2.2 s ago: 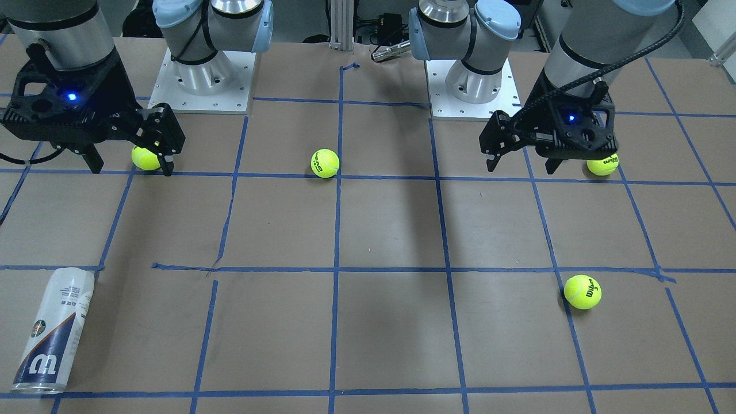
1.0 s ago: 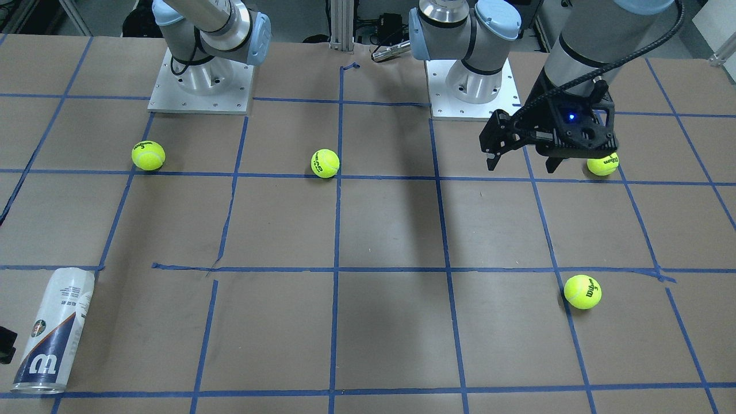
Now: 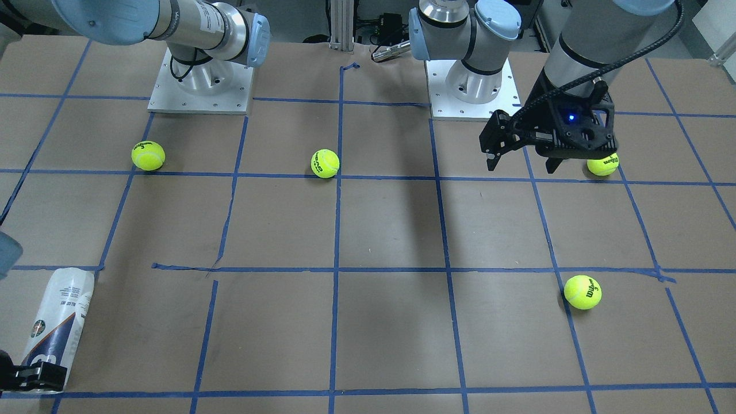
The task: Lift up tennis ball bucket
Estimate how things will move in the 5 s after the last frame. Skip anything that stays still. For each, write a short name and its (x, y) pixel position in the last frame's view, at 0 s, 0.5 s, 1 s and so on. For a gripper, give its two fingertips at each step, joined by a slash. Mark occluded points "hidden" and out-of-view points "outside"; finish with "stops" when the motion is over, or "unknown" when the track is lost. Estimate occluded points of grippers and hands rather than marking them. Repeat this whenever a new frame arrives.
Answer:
clear tennis ball can with white and blue label: (54, 329) (54, 329) (57, 325) (114, 314) (218, 302) (313, 296) (343, 304) (344, 298) (349, 298) (354, 295) (353, 282)
robot's left gripper: (546, 169)/(492, 167) (547, 170)/(493, 168) (547, 170)/(493, 168) (547, 170)/(493, 169) (550, 170)/(496, 168) (569, 170)/(513, 167) (577, 169)/(521, 167) (578, 169)/(521, 167) (579, 169)/(523, 168) (553, 200)/(501, 196) (495, 265)/(452, 257)
robot's right gripper: (63, 385)/(7, 392) (69, 384)/(16, 388) (71, 381)/(26, 380) (103, 368)/(54, 376) (274, 324)/(234, 352) (375, 285)/(363, 321) (403, 281)/(405, 315) (399, 275)/(401, 307) (396, 271)/(389, 311) (293, 231)/(261, 277) (214, 184)/(153, 213)

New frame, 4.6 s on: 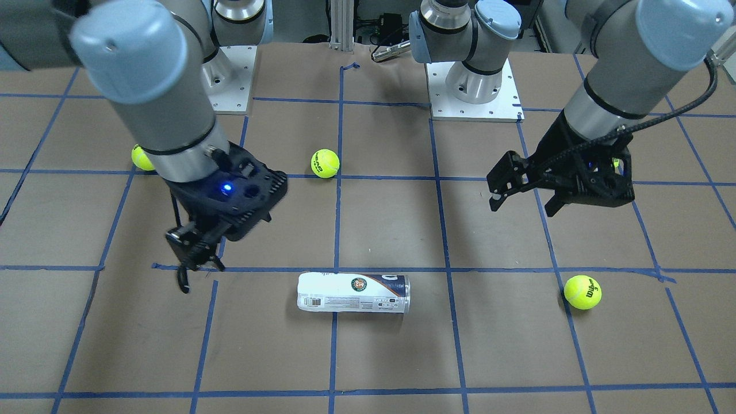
clear tennis ball can with white and blue label: (353, 292) (353, 281) (353, 278) (353, 281) (368, 287) (391, 292) (413, 297) (420, 310) (425, 323) stops
robot's left gripper: (547, 209)/(496, 204) (489, 272)/(447, 264) (446, 287)/(410, 280) (419, 288)/(386, 282) (404, 286)/(372, 281) (396, 293)/(381, 293) (426, 308)/(421, 309) (449, 317)/(446, 317) (425, 330)/(421, 330) (409, 324)/(394, 323) (415, 306)/(378, 303)
robot's right gripper: (278, 224)/(241, 269) (210, 181)/(146, 208) (175, 181)/(107, 189) (163, 171)/(95, 169) (175, 170)/(109, 162) (181, 170)/(117, 162) (181, 171)/(116, 163) (177, 173)/(112, 165) (178, 173)/(113, 165) (178, 173)/(113, 165) (176, 180)/(111, 173)

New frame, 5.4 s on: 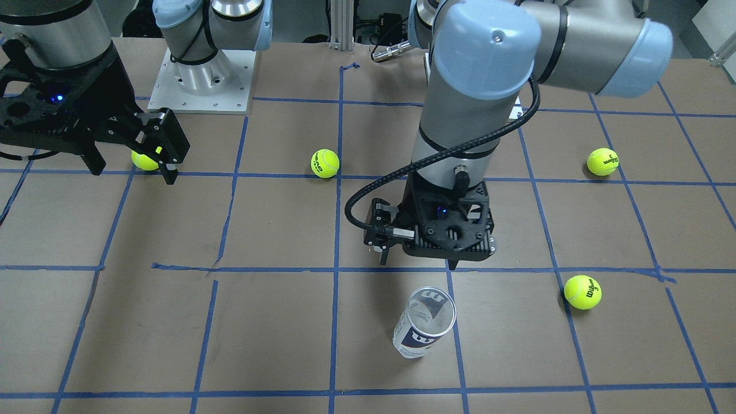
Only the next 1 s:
robot's left gripper: (448, 267)/(385, 264) (513, 248)/(449, 244) (536, 219)/(476, 216)

